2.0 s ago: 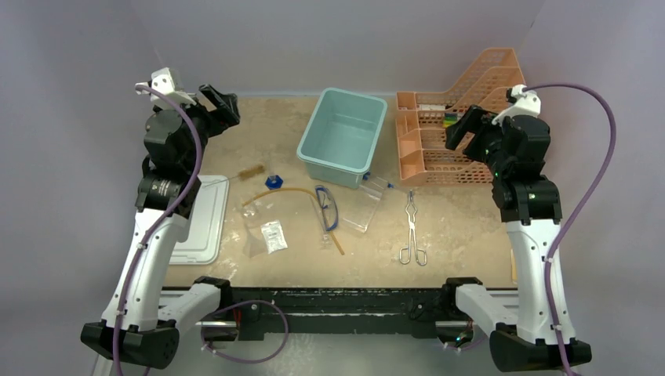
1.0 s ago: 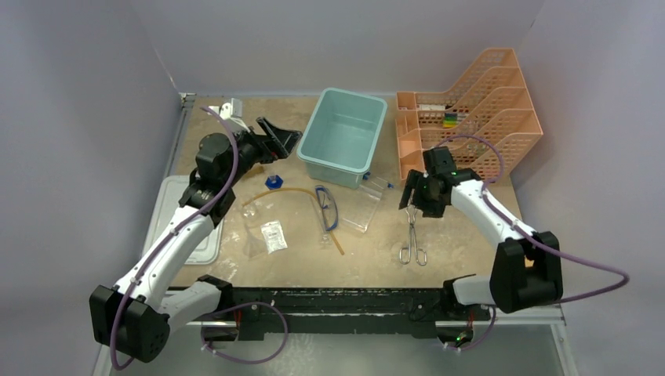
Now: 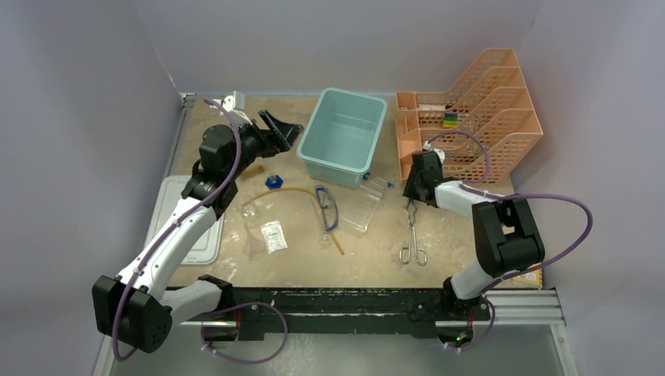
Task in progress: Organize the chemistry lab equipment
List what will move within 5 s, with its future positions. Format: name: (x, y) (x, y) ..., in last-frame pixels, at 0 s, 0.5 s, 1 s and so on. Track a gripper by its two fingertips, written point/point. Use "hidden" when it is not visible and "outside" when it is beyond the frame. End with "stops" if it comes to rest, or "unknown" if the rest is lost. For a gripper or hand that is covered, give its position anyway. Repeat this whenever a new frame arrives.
metal crucible tongs: (412, 233) (408, 231) (407, 230) (398, 220) (390, 203) (382, 189) (359, 140) (334, 135) (331, 140) stops
robot's left gripper: (280, 131)/(301, 126) (280, 129)/(301, 125) (308, 139)/(327, 139) (371, 184)/(389, 190) (382, 204)/(394, 210) (383, 199)/(384, 200) (356, 127)/(357, 127) (335, 149)/(336, 149) (328, 150)/(329, 151) (320, 156)/(324, 157) (316, 138)/(326, 140)
robot's right gripper: (408, 191)/(416, 193) (413, 191)/(413, 191) (418, 180)/(418, 180) (414, 171)/(414, 171) (411, 151)/(411, 151) (402, 140)/(411, 147) (404, 117)/(423, 129) (398, 134)/(417, 144) (395, 136)/(413, 145) stops

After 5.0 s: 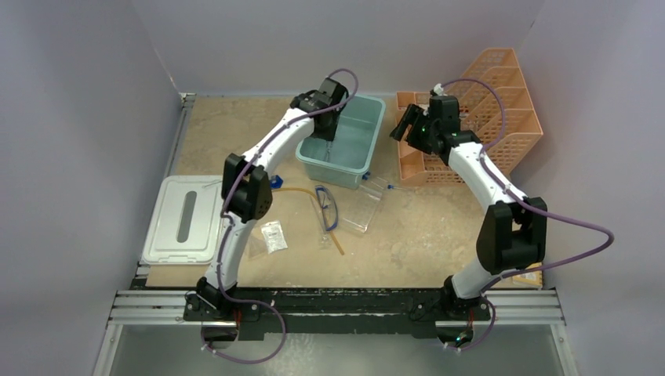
graduated cylinder with blue base: (271, 176) (271, 176) (271, 176) (271, 176) (271, 176) (273, 171) (284, 149) (306, 162) (313, 164) (316, 161) (329, 150)
robot's left gripper: (316, 135)/(326, 138) (286, 110)/(313, 111) (236, 128)/(263, 120) (235, 155)/(262, 147) (258, 161)/(277, 158) (265, 160)/(271, 160) (276, 130)/(283, 130) (300, 145)/(305, 146) (306, 143)/(310, 144) (302, 136)/(316, 139) (262, 101)/(288, 94)
robot's right gripper: (392, 134)/(411, 143) (381, 136)/(401, 139) (324, 172)/(338, 166) (308, 197)/(321, 189) (306, 193)/(319, 184) (313, 179)/(327, 172) (296, 151)/(309, 137) (298, 154)/(308, 136) (306, 161)/(312, 150) (308, 157)/(310, 152) (323, 130)/(327, 129)

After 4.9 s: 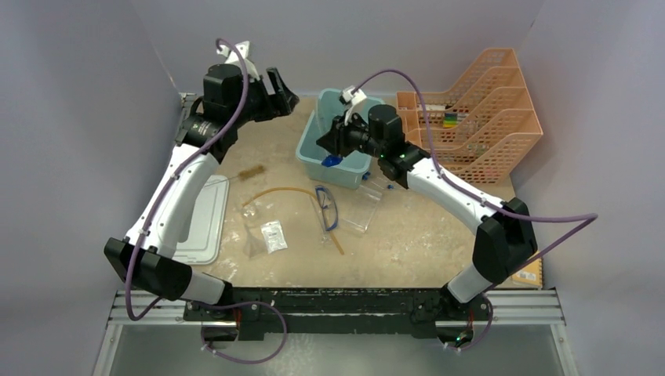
robot's left gripper: (271, 102)/(296, 97) (245, 116)/(271, 108) (246, 131)/(271, 122) (249, 136)/(273, 128) (250, 137)/(275, 129) (257, 148)/(280, 140) (242, 158)/(262, 151) (194, 144)/(217, 134) (189, 146)/(213, 135) (192, 146)/(215, 135) (191, 136)/(215, 125)
robot's right gripper: (319, 139)/(322, 137) (332, 129)/(336, 130) (326, 138)/(330, 140) (325, 146)/(330, 147) (319, 138)/(334, 143) (331, 121)/(346, 123) (299, 175)/(305, 172) (309, 211)/(316, 207) (314, 219)/(319, 216) (311, 221)/(314, 220) (304, 212)/(304, 212)

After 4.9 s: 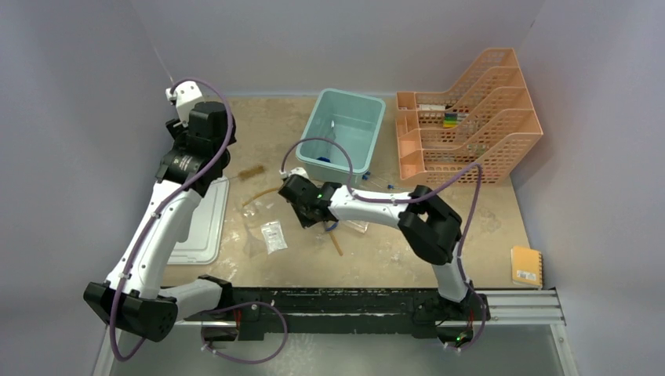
clear glass tube: (318, 223) (326, 170) (329, 142) (326, 146) stops
robot's left gripper: (192, 139)/(216, 129) (195, 129)/(218, 117) (230, 138)/(251, 128) (232, 141)/(253, 132) (233, 141)/(254, 132) (234, 142)/(255, 133) (238, 144)/(261, 134) (224, 146)/(249, 134) (229, 157)/(253, 146) (231, 158)/(255, 147) (233, 161)/(257, 150)
robot's right gripper: (307, 218)/(307, 218) (320, 137)/(320, 137) (329, 125)/(329, 125) (325, 139)/(325, 139) (321, 143)/(325, 145) (318, 130)/(330, 135) (329, 129)/(346, 129) (308, 198)/(327, 191) (314, 214)/(337, 207) (319, 211)/(341, 206) (320, 210)/(335, 206)

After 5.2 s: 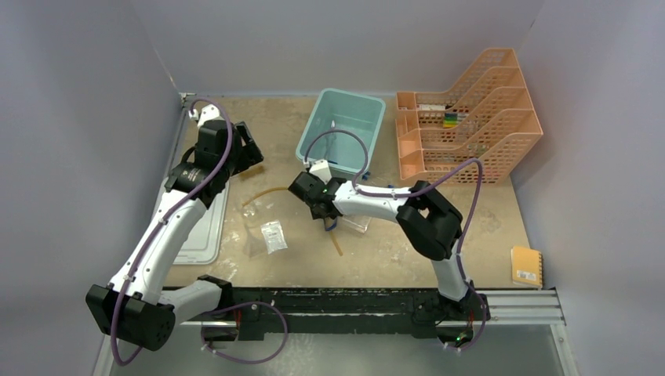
blue safety glasses: (327, 208) (326, 215) (324, 218) (320, 212) (323, 167) (337, 124) (326, 132) (321, 137) stops
robot's left gripper: (233, 161)/(257, 150) (233, 161)/(257, 150) (234, 161)/(258, 150) (234, 162)/(258, 151) (227, 153)/(251, 141) (247, 158)/(269, 147) (244, 158)/(267, 148) (242, 163)/(265, 153) (243, 165)/(265, 156) (222, 153)/(245, 142) (191, 140)/(215, 123)
robot's right gripper: (322, 210)/(335, 207) (322, 221)/(330, 217) (315, 223)/(328, 217) (316, 217)/(325, 212) (323, 174)/(333, 172) (335, 120)/(345, 122) (323, 135)/(332, 138) (317, 138)/(331, 143) (315, 117)/(336, 123) (308, 146)/(324, 142) (295, 197)/(306, 189)

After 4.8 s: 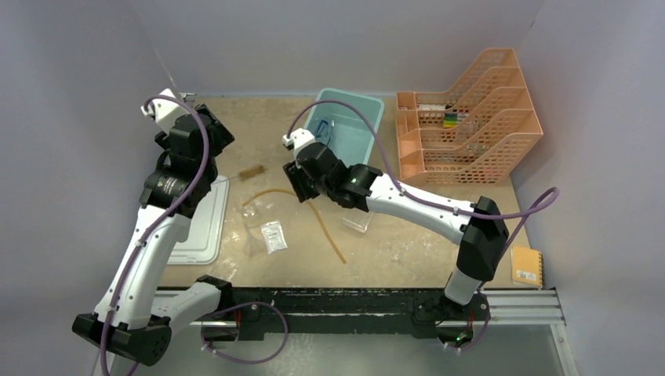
amber rubber tubing: (302, 212) (302, 212) (302, 212) (302, 211) (297, 209) (297, 182) (298, 148) (302, 120) (324, 124) (347, 128) (348, 135)
robot's left gripper: (194, 141)/(217, 125) (200, 141)/(223, 125) (205, 142)/(229, 127) (210, 144)/(233, 129) (211, 144)/(235, 129) (210, 142)/(234, 128) (206, 140)/(231, 125) (214, 137)/(239, 124) (228, 136)/(252, 124) (234, 135)/(257, 124) (238, 135)/(261, 124)
robot's right gripper: (295, 186)/(309, 177) (304, 212)/(316, 203) (309, 213)/(317, 208) (308, 213)/(313, 210) (304, 210)/(307, 208) (305, 203)/(305, 203) (296, 156)/(296, 156) (320, 102)/(320, 102) (351, 87)/(351, 87) (357, 99)/(357, 99) (359, 117)/(359, 117)

